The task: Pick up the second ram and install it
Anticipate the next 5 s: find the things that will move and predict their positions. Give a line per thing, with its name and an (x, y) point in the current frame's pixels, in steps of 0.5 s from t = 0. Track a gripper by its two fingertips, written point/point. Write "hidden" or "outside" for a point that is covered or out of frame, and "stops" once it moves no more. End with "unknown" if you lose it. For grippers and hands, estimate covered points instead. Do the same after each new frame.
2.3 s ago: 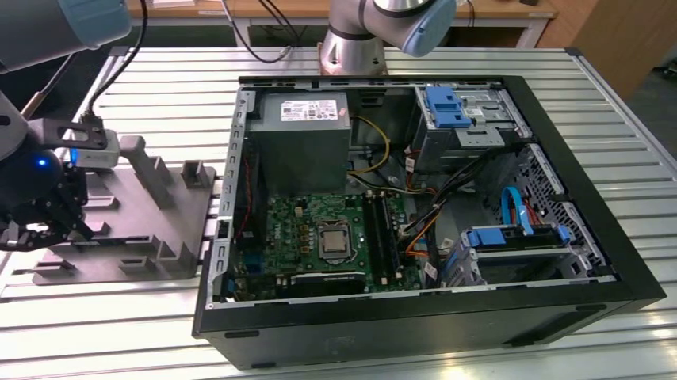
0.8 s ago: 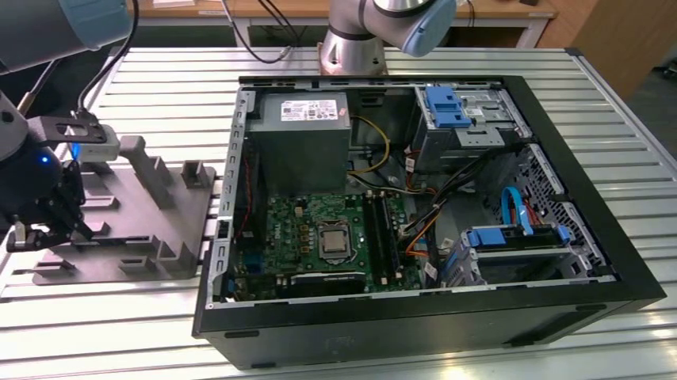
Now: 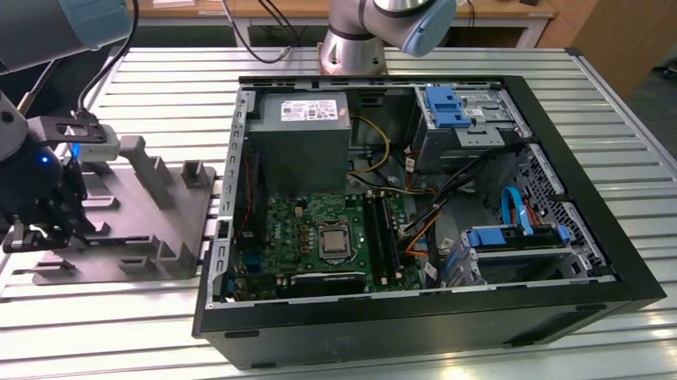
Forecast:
gripper: (92, 241)/(87, 255) (93, 238)/(89, 252) (97, 241)/(93, 254) (103, 242)/(99, 255) (108, 242)/(104, 255) (111, 243)/(107, 256) (111, 243)/(108, 255) (110, 248)/(109, 251) stops

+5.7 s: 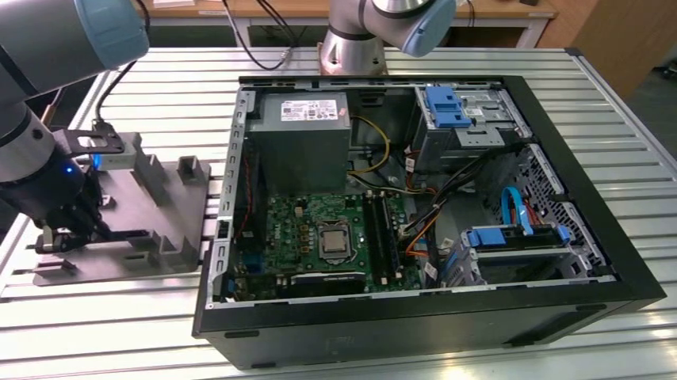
RAM stick: (96, 240) (93, 237) (91, 234) (89, 232) (88, 230) (86, 228) (85, 226) (83, 225) (81, 223) (79, 221) (77, 219)
gripper: (107, 245)/(106, 247) (103, 241)/(103, 244) (101, 239)/(100, 242) (99, 237)/(98, 240) (98, 236)/(97, 239) (96, 234)/(95, 237) (95, 233)/(94, 236) (94, 232)/(93, 235) (92, 231)/(91, 234) stops

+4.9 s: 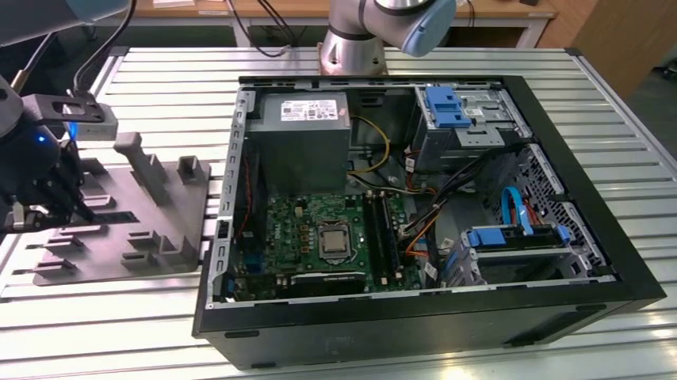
RAM stick: (77, 220) (75, 218) (73, 217) (71, 215) (70, 213) (66, 209) (62, 205) (58, 200) (53, 195) (48, 190) (44, 186)
gripper: (89, 228)/(88, 231) (88, 226)/(86, 229) (86, 225)/(85, 228) (84, 223)/(83, 226) (82, 222)/(81, 224) (80, 219)/(79, 222) (76, 215)/(75, 218) (69, 210)/(68, 212) (63, 204)/(62, 207) (59, 200)/(57, 203) (55, 196)/(54, 199)

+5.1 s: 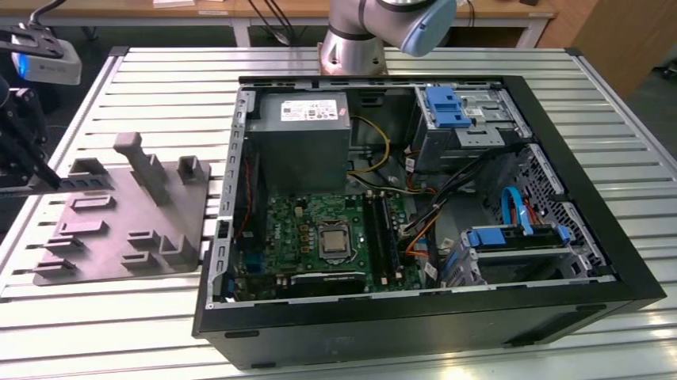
RAM stick: (43, 185) (41, 182) (38, 179) (35, 176) (28, 170) (19, 163) (10, 155) (7, 152) (12, 152) (34, 152) (56, 152)
gripper: (54, 195)/(53, 198) (51, 193)/(50, 196) (48, 190)/(47, 193) (44, 186)/(43, 189) (39, 181)/(37, 184) (32, 174)/(30, 177) (22, 165)/(21, 169) (22, 164)/(20, 167) (30, 164)/(28, 167) (52, 163)/(51, 166) (74, 162)/(73, 165)

